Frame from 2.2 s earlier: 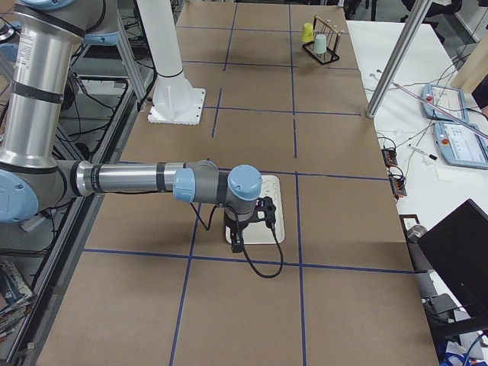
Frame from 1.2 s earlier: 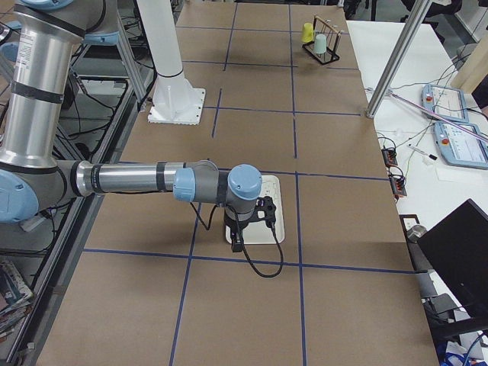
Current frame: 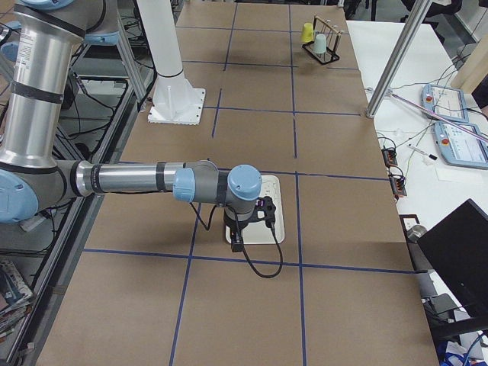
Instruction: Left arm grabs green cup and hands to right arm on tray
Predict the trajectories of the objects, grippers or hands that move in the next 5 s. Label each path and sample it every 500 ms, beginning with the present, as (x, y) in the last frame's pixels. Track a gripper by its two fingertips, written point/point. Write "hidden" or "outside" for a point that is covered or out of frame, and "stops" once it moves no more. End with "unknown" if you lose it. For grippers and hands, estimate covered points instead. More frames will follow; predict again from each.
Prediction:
pale green cup: (320, 43) (320, 43) (320, 43) (320, 43) (320, 43) (320, 43) (320, 43) (320, 42) (322, 29) (317, 24) (303, 30)
robot's left gripper: outside/(270, 4) (280, 5)/(278, 10) (295, 16)/(295, 22) (311, 24)/(314, 32) (318, 31)/(322, 39) (317, 34)/(321, 43) (317, 37)/(320, 45) (317, 39)/(321, 47) (321, 36)/(323, 42) (318, 10)/(321, 15) (306, 19)/(309, 23)
robot's right gripper: (232, 221)/(235, 247) (233, 219)/(236, 244) (234, 206)/(237, 232) (236, 202)/(241, 228) (237, 202)/(241, 227) (236, 202)/(241, 227) (236, 202)/(241, 227) (236, 202)/(241, 227) (236, 202)/(241, 227) (236, 200)/(241, 225) (242, 187)/(251, 209)

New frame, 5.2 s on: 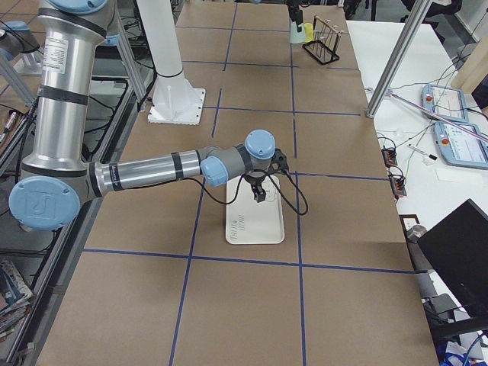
pale green cup: (297, 33) (280, 46) (267, 56) hidden hidden hidden hidden hidden hidden hidden hidden
robot's left gripper: (297, 29)/(300, 32) (273, 52)/(278, 52) (259, 57)/(264, 53) (247, 56)/(251, 47) (233, 52)/(238, 39) (232, 48)/(237, 34) (231, 48)/(236, 35) (230, 48)/(235, 34) (231, 48)/(236, 34) (233, 48)/(238, 34) (234, 46)/(241, 29)
robot's right gripper: (247, 178)/(256, 199) (254, 142)/(261, 161) (248, 93)/(249, 114) (248, 50)/(245, 72) (242, 29)/(240, 52) (237, 27)/(234, 49) (234, 25)/(232, 46) (235, 26)/(233, 41) (235, 29)/(233, 40) (235, 34)/(234, 37) (235, 38)/(235, 39)

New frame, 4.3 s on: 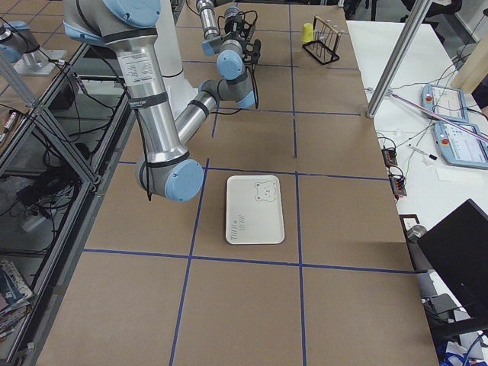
pale green cup: hidden hidden hidden hidden hidden (250, 83) (258, 128) (261, 166) (253, 190) (252, 199) (253, 200)
robot's left gripper: (232, 48)/(237, 34) (234, 46)/(240, 33) (235, 47)/(242, 27) (236, 49)/(244, 30) (237, 49)/(245, 29) (243, 51)/(251, 32) (261, 54)/(268, 38) (272, 61)/(277, 54) (277, 60)/(281, 57) stops
robot's right gripper: (235, 32)/(234, 37) (235, 37)/(235, 38) (234, 38)/(234, 38) (233, 36)/(233, 36) (233, 45)/(233, 46) (254, 78)/(254, 79) (271, 129)/(271, 129) (260, 173)/(260, 174) (253, 194)/(253, 194) (254, 188)/(254, 189) (253, 192)/(254, 194)

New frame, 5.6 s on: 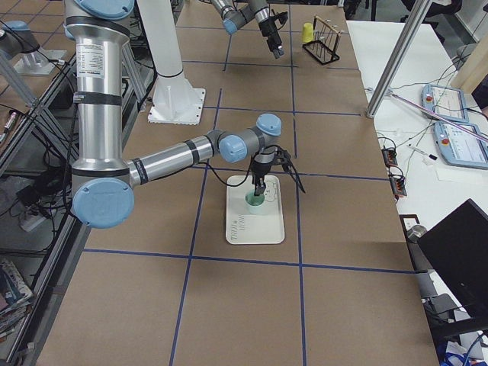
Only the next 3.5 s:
robot's left gripper: (279, 58)/(283, 55) (281, 50)/(282, 52) (281, 22)/(278, 28) outside outside outside stops
robot's right gripper: (257, 175)/(260, 190) (267, 167)/(270, 188) (267, 192)/(270, 216) (263, 199)/(265, 224) (261, 201)/(263, 226) (256, 202)/(258, 227) (245, 210)/(246, 235) (241, 212)/(242, 237)

